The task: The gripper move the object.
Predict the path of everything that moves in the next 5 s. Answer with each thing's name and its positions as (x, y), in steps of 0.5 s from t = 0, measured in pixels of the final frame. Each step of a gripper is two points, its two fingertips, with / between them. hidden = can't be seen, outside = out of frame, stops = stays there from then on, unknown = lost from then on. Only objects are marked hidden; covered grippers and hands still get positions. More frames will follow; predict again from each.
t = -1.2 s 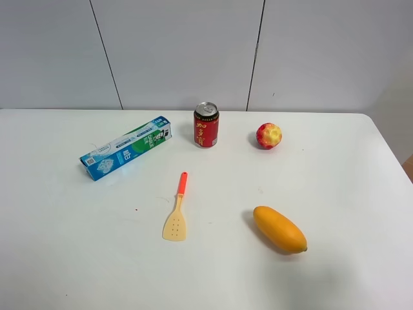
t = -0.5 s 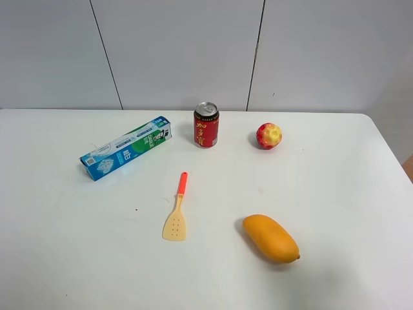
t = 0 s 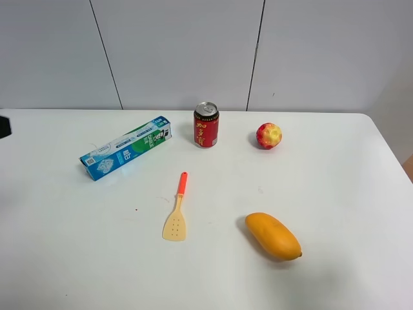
blue and green toothpaste box: (126, 148) (126, 148) (126, 148) (126, 148) (126, 148) (125, 147) (112, 125) (99, 98) (136, 70) (195, 112) (217, 136)
black robot gripper: (10, 134)/(1, 123) (77, 123)/(67, 111) (112, 126)/(100, 113) (121, 139)/(108, 126) (130, 152)/(117, 139) (127, 160)/(117, 150) (116, 139)/(106, 129) (106, 111)/(94, 101) (143, 90)/(127, 79) (200, 129)/(184, 119) (222, 152)/(206, 143)

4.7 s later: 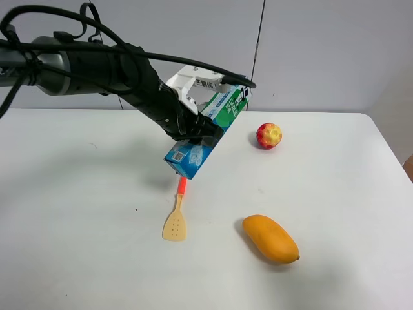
blue and green toothpaste box: (209, 131) (223, 141) (225, 150) (225, 159) (223, 164) (226, 165) stops
black robot gripper: (215, 145)/(199, 136) (227, 158)/(211, 149) (231, 163)/(214, 157) (232, 170)/(215, 165) (231, 175)/(214, 170) (238, 176)/(210, 169) (242, 143)/(213, 135) (173, 68)/(151, 57) outside outside outside

